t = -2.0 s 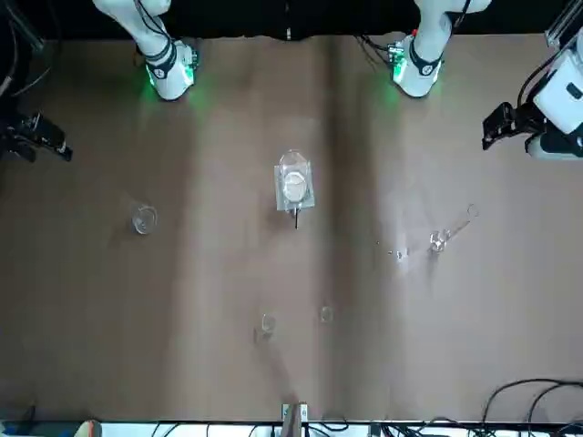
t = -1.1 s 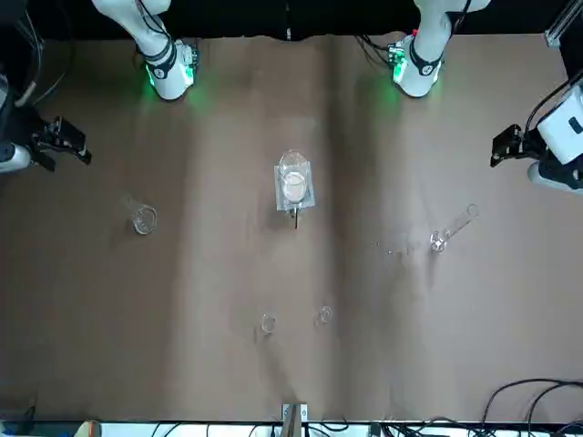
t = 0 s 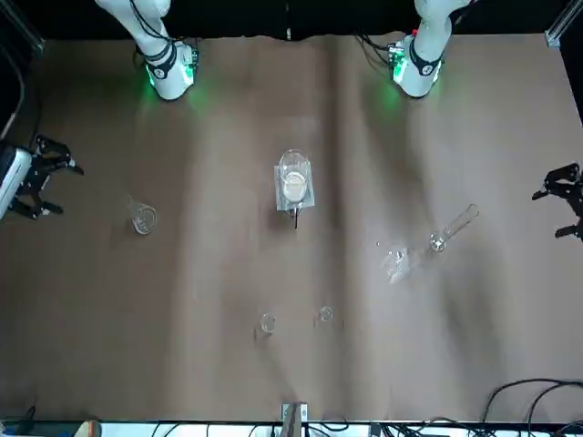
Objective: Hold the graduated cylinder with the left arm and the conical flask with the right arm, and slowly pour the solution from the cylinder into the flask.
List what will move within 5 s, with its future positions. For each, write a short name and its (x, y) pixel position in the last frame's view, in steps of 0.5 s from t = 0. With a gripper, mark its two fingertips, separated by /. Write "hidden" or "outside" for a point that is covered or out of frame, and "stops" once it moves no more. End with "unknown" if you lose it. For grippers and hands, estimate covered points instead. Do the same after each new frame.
left gripper: (83, 172)/(62, 211) (91, 173)/(89, 216) (102, 180)/(103, 217) (109, 181)/(110, 216) (115, 180)/(116, 215) (121, 182)/(122, 213) (128, 184)/(129, 212) (131, 186)/(132, 212) (132, 189)/(132, 212) (133, 192)/(132, 213) (133, 195)/(133, 212)
right gripper: (533, 198)/(556, 235) (520, 218)/(534, 257) (489, 219)/(498, 257) (468, 214)/(472, 249) (454, 207)/(454, 240) (454, 210)/(454, 239) (454, 212)/(454, 237) (453, 215)/(454, 236) (452, 217)/(453, 236) stops

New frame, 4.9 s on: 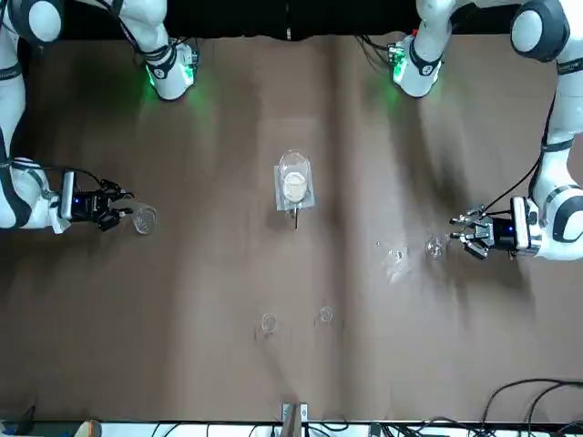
glass graduated cylinder: (452, 232) (450, 230) (440, 229) (411, 218) (382, 208) (357, 199) (345, 192) (338, 188) stops
glass conical flask: (140, 216) (139, 218) (133, 224) (128, 215) (124, 206) (120, 198) (122, 196) (136, 191) (168, 176) (181, 169) (185, 169)
left gripper: (133, 195)/(133, 211) (133, 200)/(133, 214) (127, 203)/(126, 218) (125, 193)/(124, 210) (123, 182)/(123, 202) (123, 174)/(123, 196) (128, 174)/(128, 196) (146, 171)/(146, 193) (181, 163)/(180, 186) (196, 160)/(195, 183) (200, 160)/(198, 182)
right gripper: (450, 221)/(450, 236) (447, 219)/(447, 235) (435, 217)/(433, 234) (405, 206)/(402, 223) (375, 195)/(372, 212) (349, 185)/(345, 202) (334, 180)/(332, 195) (326, 176)/(324, 191) (325, 174)/(322, 187) stops

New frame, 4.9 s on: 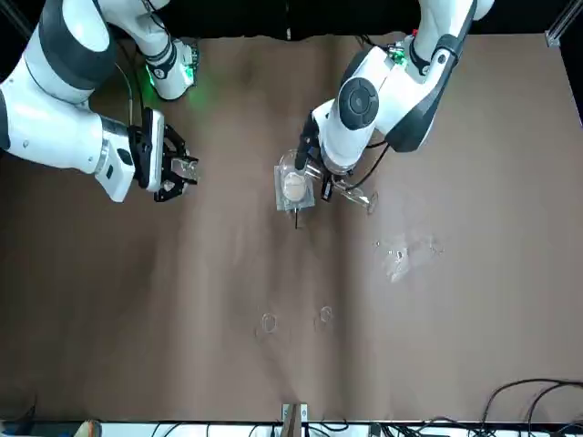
glass graduated cylinder: (339, 185) (338, 184) (338, 184) (338, 184) (338, 183) (337, 178) (338, 175) (339, 173) (341, 172) (348, 181) (360, 198)
glass conical flask: (183, 169) (191, 169) (195, 168) (196, 168) (200, 169) (201, 169) (202, 169) (205, 168) (208, 166) (210, 163) (213, 159)
left gripper: (198, 160)/(197, 182) (205, 161)/(203, 183) (209, 161)/(206, 184) (210, 161)/(208, 184) (213, 160)/(210, 182) (213, 160)/(211, 183) (214, 160)/(212, 183) (217, 160)/(215, 182) (220, 159)/(218, 181) (226, 158)/(223, 176) (234, 156)/(231, 168)
right gripper: (323, 171)/(321, 184) (323, 173)/(321, 186) (322, 174)/(319, 188) (321, 174)/(318, 188) (322, 173)/(319, 187) (320, 169)/(318, 183) (320, 166)/(317, 180) (321, 165)/(318, 178) (322, 163)/(319, 177) (332, 171)/(329, 186) (348, 183)/(344, 201)

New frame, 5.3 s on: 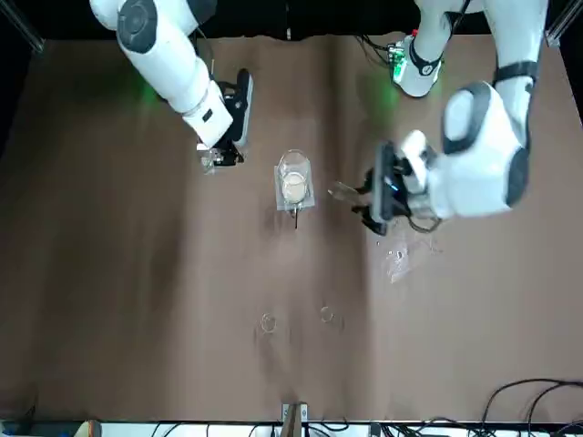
glass graduated cylinder: (366, 208) (413, 233) (438, 238) (434, 241) (431, 242) stops
glass conical flask: (215, 157) (229, 150) (237, 149) (244, 148) (250, 151) (253, 153) (255, 157) stops
left gripper: (239, 155)/(235, 164) (255, 148)/(254, 158) (262, 149)/(261, 158) (269, 148)/(269, 157) (275, 151)/(274, 160) (278, 153)/(277, 161) (281, 156)/(279, 165) stops
right gripper: (356, 190)/(353, 209) (402, 217)/(398, 235) (431, 228)/(428, 244) (431, 233)/(429, 249) (426, 235)/(425, 250) (425, 234)/(424, 251) (432, 229)/(431, 258) (459, 222)/(460, 261) (490, 211)/(495, 251) (482, 209)/(492, 248) (474, 207)/(489, 245)

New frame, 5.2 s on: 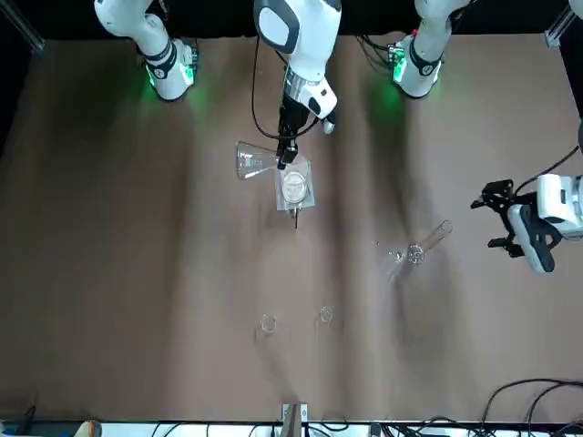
glass conical flask: (257, 160) (256, 160) (256, 159) (254, 160) (241, 168) (202, 194) (163, 220) (130, 236) (112, 235) (120, 231) (128, 227)
left gripper: (283, 159)/(281, 168) (283, 159)/(281, 168) (282, 159)/(281, 168) (280, 161)/(279, 170) (267, 167)/(266, 178) (224, 188)/(223, 202) (180, 208)/(179, 227) (142, 221)/(142, 242) (119, 220)/(120, 239) (121, 215)/(122, 233) (123, 210)/(123, 226)
right gripper: (471, 206)/(488, 244) (465, 196)/(477, 220) (459, 186)/(466, 197) (461, 182)/(467, 191) (464, 178)/(469, 186) (467, 167)/(471, 175) (470, 157)/(474, 165) (473, 151)/(476, 159) stops

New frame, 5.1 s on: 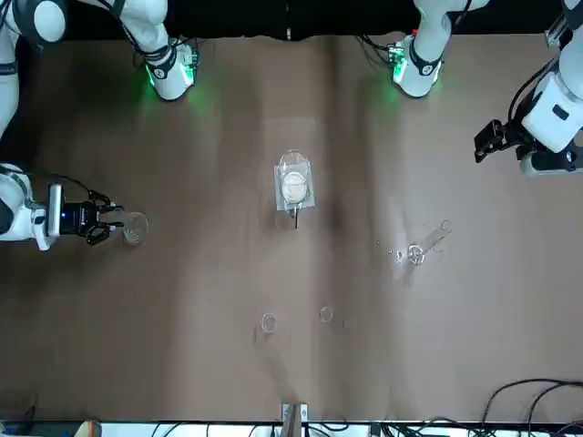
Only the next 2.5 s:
left gripper: (124, 208)/(123, 225) (127, 208)/(127, 225) (123, 199)/(122, 234) (105, 203)/(104, 240) (86, 208)/(85, 248) (90, 213)/(78, 250)

